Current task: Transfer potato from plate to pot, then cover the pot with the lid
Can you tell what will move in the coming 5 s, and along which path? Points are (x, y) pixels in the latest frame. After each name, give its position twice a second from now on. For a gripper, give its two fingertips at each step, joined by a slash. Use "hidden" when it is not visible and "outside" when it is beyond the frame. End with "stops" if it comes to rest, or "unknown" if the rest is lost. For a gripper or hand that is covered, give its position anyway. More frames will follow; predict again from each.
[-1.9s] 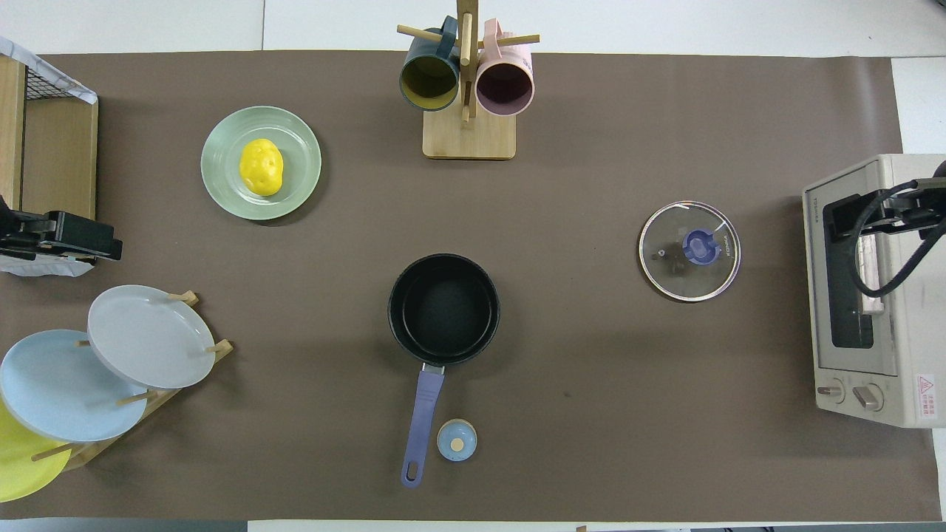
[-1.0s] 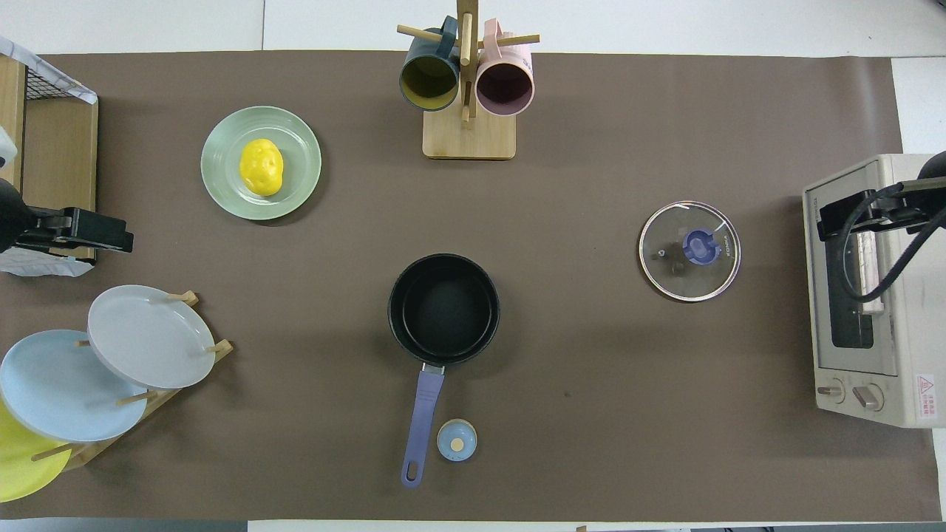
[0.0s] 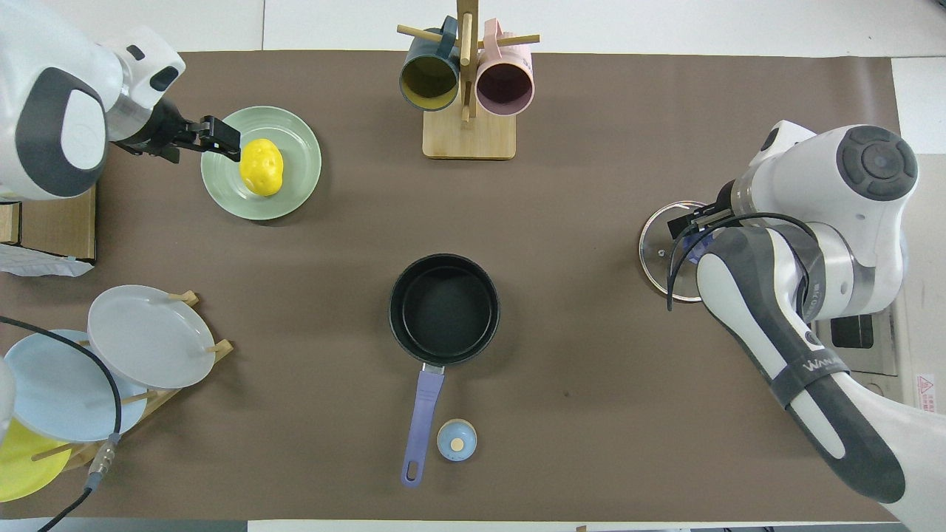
yellow potato: (262, 167) (262, 167) (262, 167) (256, 167) (296, 198) (374, 252) (435, 295) (445, 307) (445, 315) hidden (445, 318)
glass lid with blue knob: (689, 251) (689, 251) (689, 251) (675, 247) (656, 242) (642, 240) (631, 238) (630, 237) (632, 233) (641, 229) (645, 229)
robot's left gripper: (255, 151)/(201, 152) (268, 148)/(215, 146) (277, 159)/(226, 157) (273, 162)/(238, 160) (246, 140)/(206, 144) (364, 222)/(318, 228) (449, 277)/(409, 279) (459, 297)/(423, 297) (460, 311)/(425, 310) (463, 314)/(428, 312) (454, 292)/(398, 291)
robot's right gripper: (727, 218)/(675, 236) (720, 234)/(671, 252) (713, 242)/(675, 256) (697, 242)/(666, 253) (656, 229)/(622, 242) (660, 228)/(626, 241) (652, 227)/(618, 240) (651, 227)/(617, 240) (654, 221)/(619, 235) (667, 215)/(631, 228) (668, 217)/(631, 229)

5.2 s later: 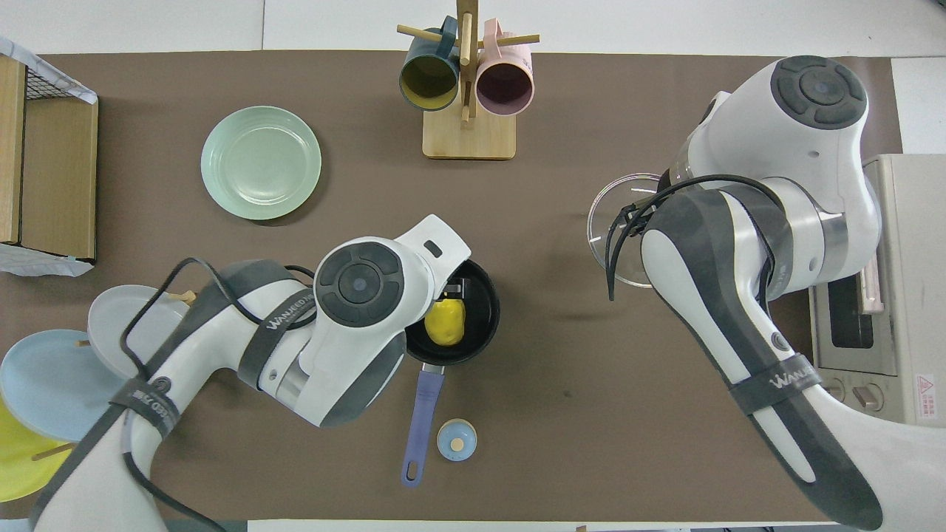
glass lid with blue knob: (645, 231) (538, 269) (466, 308) (449, 318) (450, 313) (449, 313) (446, 312) (444, 311) stops
robot's left gripper: (425, 269)/(363, 271) (199, 224)/(123, 227) (117, 242)/(42, 235) (97, 256)/(16, 252) (100, 247)/(18, 243) (99, 254)/(16, 253) stops
robot's right gripper: (657, 222)/(620, 232) (548, 268)/(507, 273) (488, 304)/(447, 308) (463, 318)/(424, 324) (465, 310)/(427, 315) (463, 313)/(425, 317) (461, 310)/(422, 314) (459, 307)/(421, 311) (461, 304)/(423, 309) stops

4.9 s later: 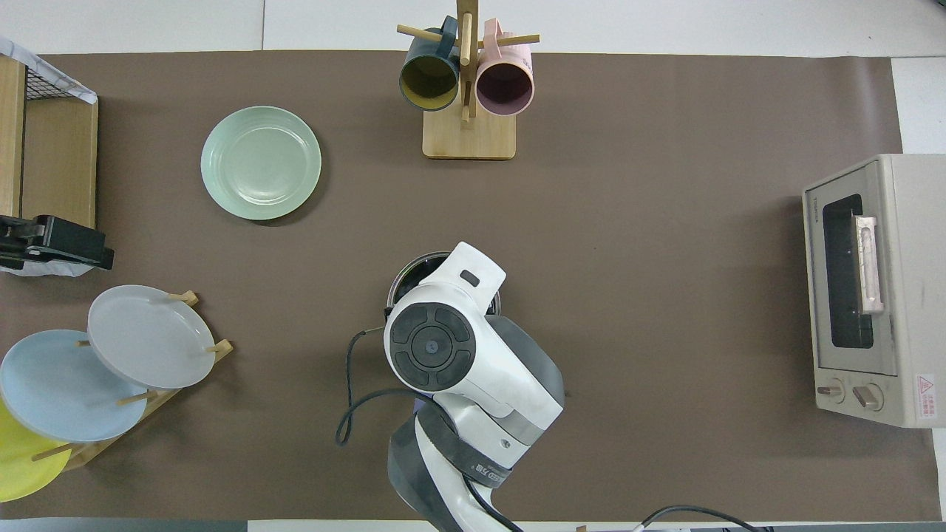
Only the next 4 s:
robot's left gripper: (102, 257)/(19, 258) (103, 257)/(19, 258) (104, 257)/(20, 258) (82, 261)/outside (92, 263)/(7, 264) (111, 266)/(30, 269) (115, 261)/(34, 269) stops
robot's right gripper: (458, 301)/(421, 307) (494, 281)/(435, 286) (560, 242)/(491, 242) (698, 216)/(620, 224) (834, 241)/(753, 248) (876, 239)/(797, 243) (868, 238)/(788, 244) (888, 239)/(807, 243) (892, 241)/(810, 245)

